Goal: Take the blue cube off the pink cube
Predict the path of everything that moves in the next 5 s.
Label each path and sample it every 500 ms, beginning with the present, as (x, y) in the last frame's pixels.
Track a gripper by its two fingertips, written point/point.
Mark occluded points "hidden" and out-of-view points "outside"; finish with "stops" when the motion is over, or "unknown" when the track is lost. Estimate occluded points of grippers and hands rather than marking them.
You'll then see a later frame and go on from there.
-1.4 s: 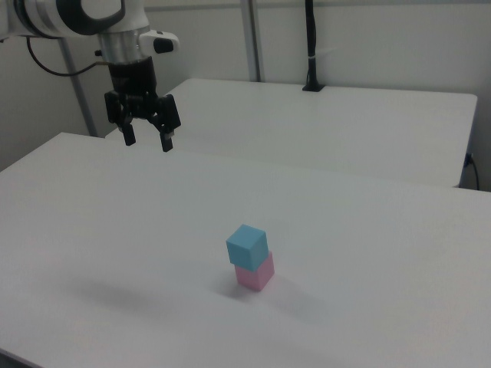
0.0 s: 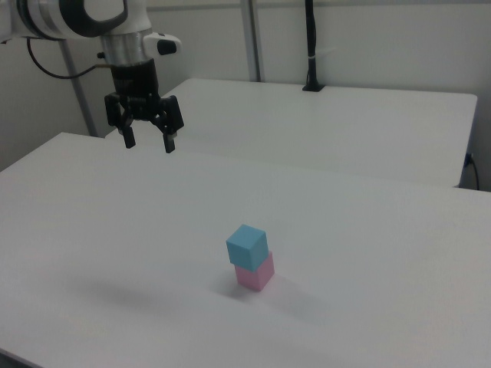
blue cube: (248, 248) (248, 248) (248, 248) (248, 248) (248, 248) (249, 244) (261, 216) (281, 209) (294, 210) (296, 214) (296, 214)
gripper: (170, 152)/(134, 148) (173, 153)/(136, 151) (204, 157)/(166, 153) (260, 206)/(222, 200) (266, 243)/(230, 236) (260, 254)/(235, 250) (272, 219)/(248, 218) (291, 202)/(270, 201) (305, 217)/(285, 218) (312, 199)/(280, 200) (259, 160)/(223, 155)

